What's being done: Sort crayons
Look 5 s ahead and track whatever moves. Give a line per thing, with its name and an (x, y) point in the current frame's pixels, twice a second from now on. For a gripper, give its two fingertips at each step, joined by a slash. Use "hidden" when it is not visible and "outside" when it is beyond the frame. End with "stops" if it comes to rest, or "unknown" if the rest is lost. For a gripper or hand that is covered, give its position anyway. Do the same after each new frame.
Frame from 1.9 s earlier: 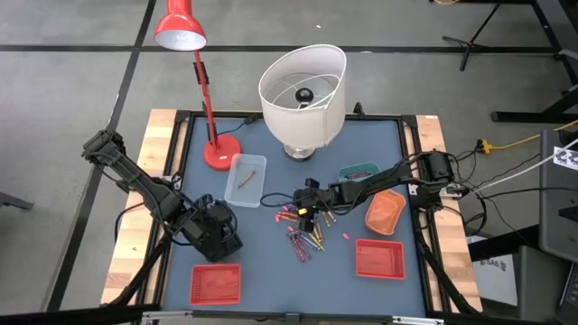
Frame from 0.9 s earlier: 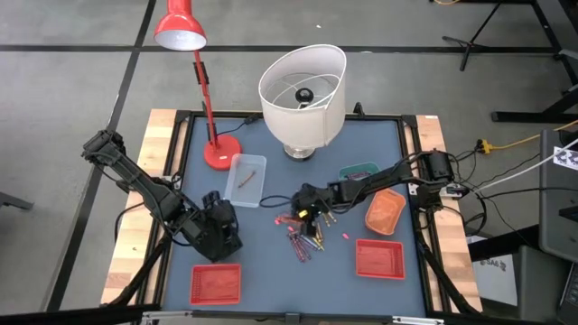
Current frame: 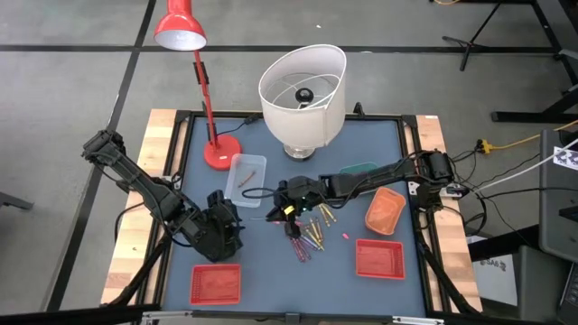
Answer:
robot's left gripper: (244, 222)/(245, 228) (247, 213)/(249, 218) (248, 214)/(249, 220) (247, 216)/(248, 221) (249, 215)/(250, 221) (249, 219)/(249, 219) (238, 233)/(238, 234) (213, 241)/(213, 241) (210, 234)/(210, 235) (211, 231)/(211, 235) (221, 235)/(220, 240)
robot's right gripper: (268, 219)/(267, 218) (262, 217)/(262, 216) (262, 217)/(262, 216) (262, 217)/(262, 216) (262, 217)/(262, 216) (262, 218)/(262, 215) (268, 222)/(267, 214) (278, 228)/(277, 220) (279, 239)/(279, 231) (287, 250)/(287, 242) (310, 238)/(311, 230)

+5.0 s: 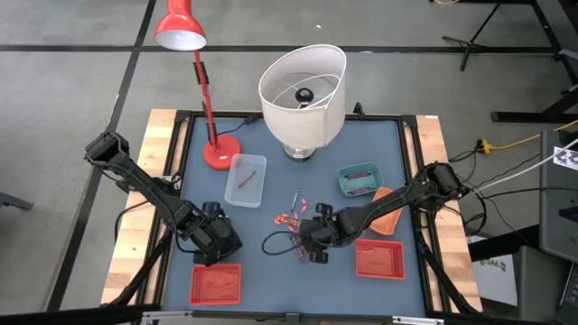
yellow crayon: hidden hidden (327, 212) (327, 212) (327, 212) (325, 212) (324, 212) (319, 213) (317, 214) hidden (359, 203)
robot's left gripper: (221, 235)/(220, 240) (225, 237)/(224, 242) (225, 237)/(225, 242) (227, 235)/(227, 240) (228, 235)/(227, 240) (230, 236)/(230, 241) (243, 236)/(242, 241) (256, 229)/(257, 234) (261, 221)/(261, 226) (262, 215)/(263, 220) (262, 215)/(263, 220)
robot's right gripper: (310, 238)/(311, 230) (330, 225)/(331, 217) (338, 217)/(339, 209) (338, 216)/(341, 209) (331, 220)/(334, 213) (331, 218)/(333, 213) (332, 215)/(332, 215) (325, 218)/(326, 217) (324, 224)/(324, 223) (345, 216)/(345, 215) (368, 208)/(368, 207)

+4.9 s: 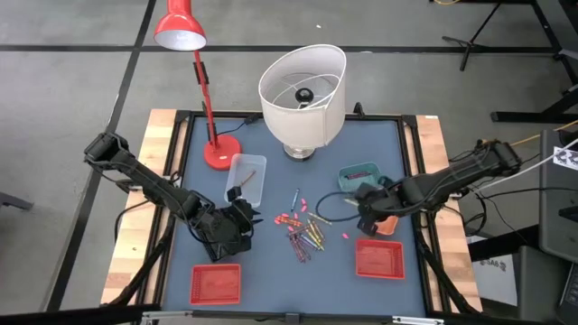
yellow crayon: (354, 203) (378, 204) (380, 205) (380, 205) stops
robot's left gripper: (262, 215)/(263, 220) (262, 215)/(263, 220) (262, 215)/(263, 220) (274, 214)/(275, 219) (286, 210)/(286, 216) (295, 226)/(295, 231) (292, 226)/(292, 231) (285, 222)/(285, 226) (282, 218)/(282, 223) stops
robot's right gripper: (363, 209)/(364, 208) (384, 214)/(385, 213) (388, 212)/(389, 211) (387, 214)/(389, 213) (385, 215)/(390, 212) stops

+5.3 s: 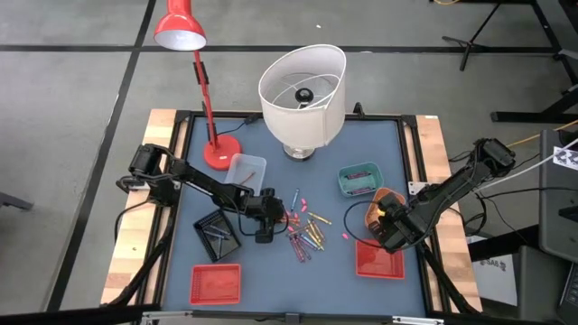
orange crayon: (286, 223) hidden hidden hidden (219, 289) (213, 291) (219, 293) stops
robot's left gripper: (281, 222)/(281, 223) (283, 221)/(283, 222) (281, 228)/(281, 228) (243, 282)/(243, 283) (206, 291)/(206, 292) (202, 285)/(203, 287) (206, 283)/(207, 287) (217, 280)/(218, 285) (224, 273)/(226, 277) (246, 248)/(247, 253) (265, 219)/(266, 224)
robot's right gripper: (383, 217)/(388, 214) (375, 219)/(380, 215) (357, 221)/(361, 216) (340, 224)/(343, 218) (332, 219)/(335, 213) (320, 218)/(322, 212) (319, 217)/(322, 212) (320, 219)/(322, 213) (322, 224)/(324, 218) stops

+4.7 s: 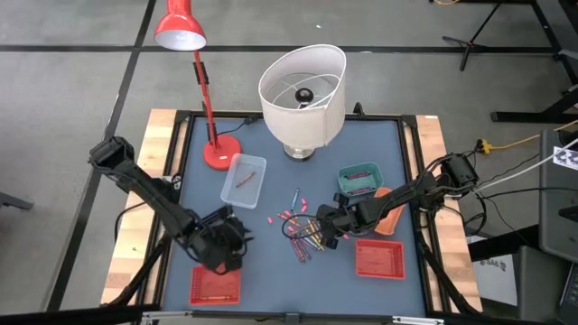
yellow crayon: (319, 218) (320, 217) (324, 215) (337, 208) (358, 203) (377, 206) (378, 208) hidden hidden hidden hidden
robot's left gripper: (254, 234)/(254, 239) (272, 215)/(272, 220) (280, 205)/(280, 211) (282, 199)/(283, 205) (283, 199)/(283, 205) (282, 199)/(283, 204) (283, 199)/(283, 204) (292, 202)/(292, 208) (301, 213)/(300, 219) (297, 214)/(297, 220) (291, 219)/(290, 224)
robot's right gripper: (323, 220)/(323, 220) (323, 220)/(323, 220) (321, 217)/(321, 217) (340, 210)/(340, 209) (359, 206)/(359, 206) (382, 209)/(383, 209) (383, 209)/(384, 208) (380, 211)/(381, 211) (381, 213)/(384, 211) (380, 214)/(385, 212) (383, 213)/(388, 210)

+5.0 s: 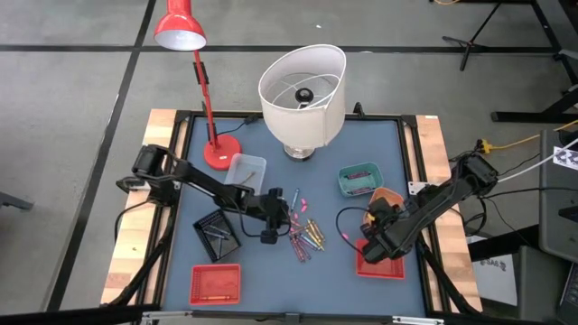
orange crayon: (291, 219) hidden hidden hidden hidden (246, 287) (229, 288) (217, 287) (217, 289) (219, 293) (219, 293)
robot's left gripper: (291, 219)/(290, 224) (287, 217)/(287, 221) (285, 218)/(285, 220) (285, 217)/(285, 217) (285, 226)/(285, 226) (256, 275)/(256, 275) (220, 292)/(220, 293) (210, 285)/(210, 286) (210, 283)/(210, 288) (212, 281)/(213, 286) (215, 280)/(215, 285)
robot's right gripper: (383, 213)/(388, 210) (357, 215)/(361, 210) (335, 230)/(338, 225) (329, 235)/(331, 229) (326, 237)/(329, 231) (321, 241)/(324, 236) (320, 240)/(323, 234) (317, 231)/(321, 226) stops

